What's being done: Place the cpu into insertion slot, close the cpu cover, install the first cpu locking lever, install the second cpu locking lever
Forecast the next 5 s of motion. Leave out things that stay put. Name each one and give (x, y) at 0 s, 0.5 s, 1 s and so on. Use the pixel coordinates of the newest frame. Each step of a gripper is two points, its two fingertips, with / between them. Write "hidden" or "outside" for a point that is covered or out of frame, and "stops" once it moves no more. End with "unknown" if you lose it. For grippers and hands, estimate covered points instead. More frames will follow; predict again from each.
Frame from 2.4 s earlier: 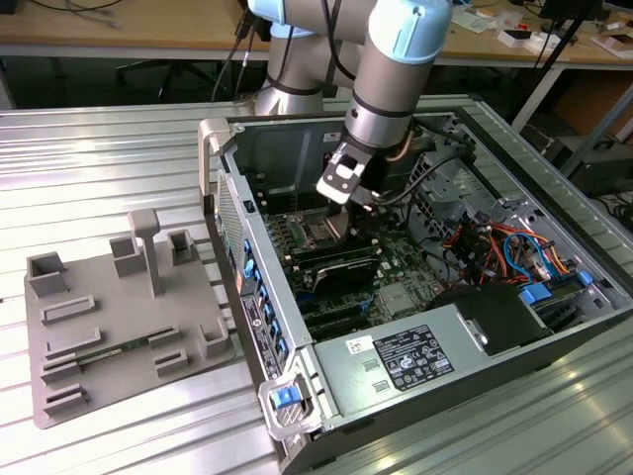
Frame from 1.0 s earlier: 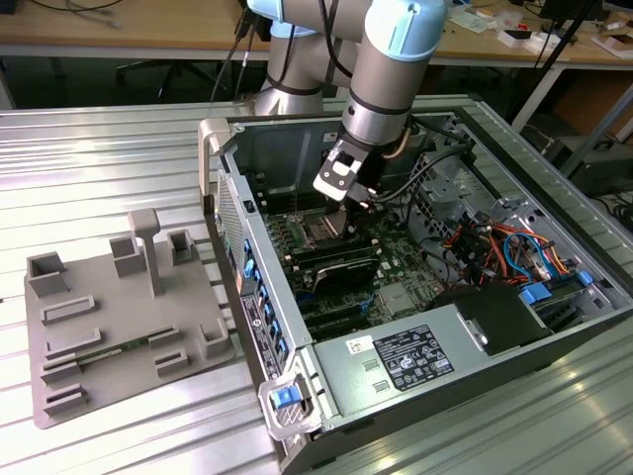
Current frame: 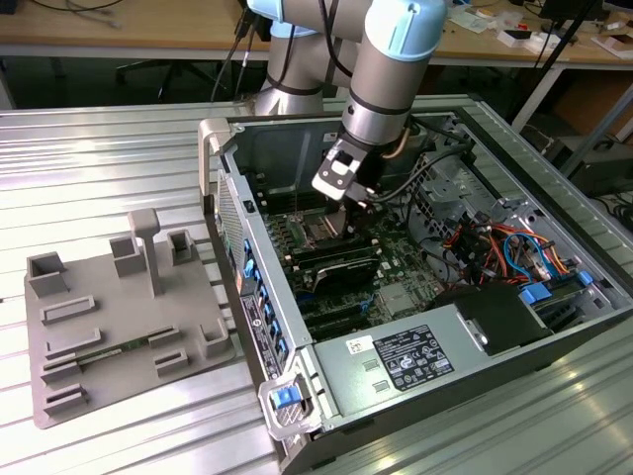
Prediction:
silver CPU chip: (337, 222) (337, 222) (337, 222) (336, 221) (334, 221) (332, 221) (330, 221) (328, 222) stops
gripper: (348, 232)/(334, 212) (347, 232)/(334, 211) (347, 232)/(334, 211) (345, 232)/(332, 212) (344, 231)/(331, 211) (342, 229)/(329, 209) (339, 229)/(327, 209) (338, 230)/(325, 210) stops

